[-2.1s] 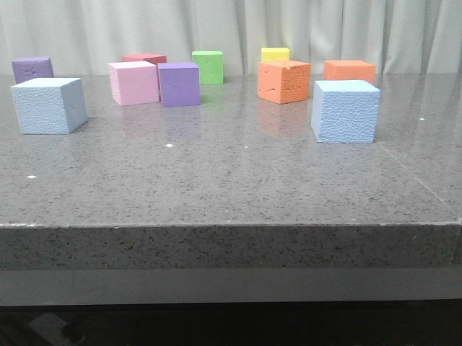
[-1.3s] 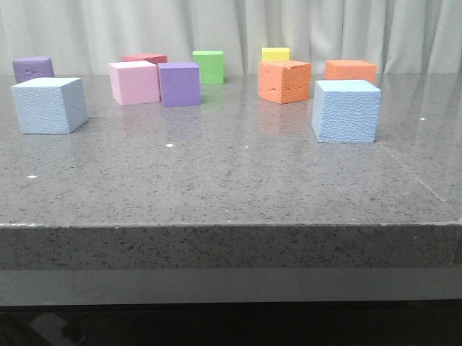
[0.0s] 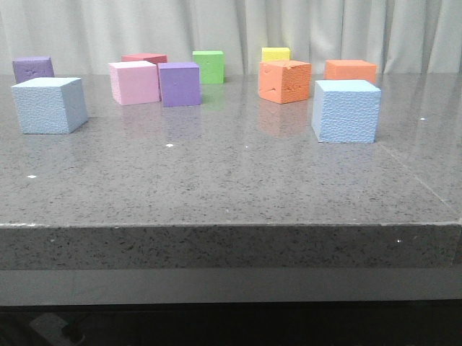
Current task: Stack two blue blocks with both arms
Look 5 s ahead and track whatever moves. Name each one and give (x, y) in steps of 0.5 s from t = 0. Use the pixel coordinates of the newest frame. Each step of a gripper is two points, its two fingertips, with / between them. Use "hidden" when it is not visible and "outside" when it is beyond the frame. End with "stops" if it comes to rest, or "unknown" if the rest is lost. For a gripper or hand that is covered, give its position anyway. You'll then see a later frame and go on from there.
light blue block: (346, 111) (346, 111) (346, 111) (346, 111) (346, 111) (346, 111) (346, 111) (318, 94) (259, 87) (237, 107) (237, 107)
robot's right gripper: outside outside outside outside outside/(426, 5) (314, 33)/(373, 38) (316, 106)/(369, 108) (305, 97)/(346, 100) (221, 85)/(261, 87) (206, 70)/(259, 73) outside

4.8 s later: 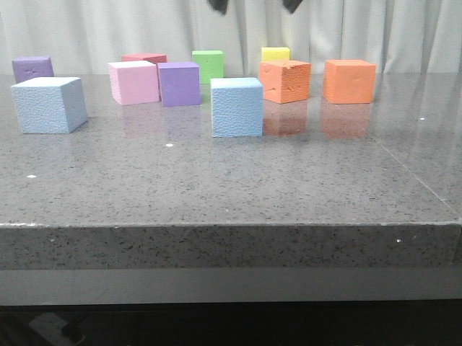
light blue block: (49, 105) (49, 105) (49, 105) (49, 105) (49, 105) (49, 105) (49, 105) (54, 102) (166, 27) (220, 37) (227, 52)
robot's left gripper: outside outside outside outside outside (21, 49)/(68, 55) (25, 92)/(71, 95) (40, 99)/(73, 103) (157, 15)/(174, 23) (221, 18)/(227, 34) (224, 44)/(228, 61)
robot's right gripper: outside/(281, 3) outside outside outside stops

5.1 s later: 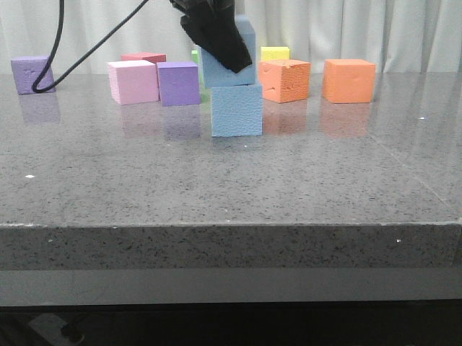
light blue block: (227, 54) (232, 51) (236, 49) (236, 52) (237, 56) stops
robot's left gripper: (224, 44)/(228, 61) (227, 41)/(230, 58) (234, 38)/(236, 56) (235, 35)/(237, 58) outside outside outside outside outside outside outside

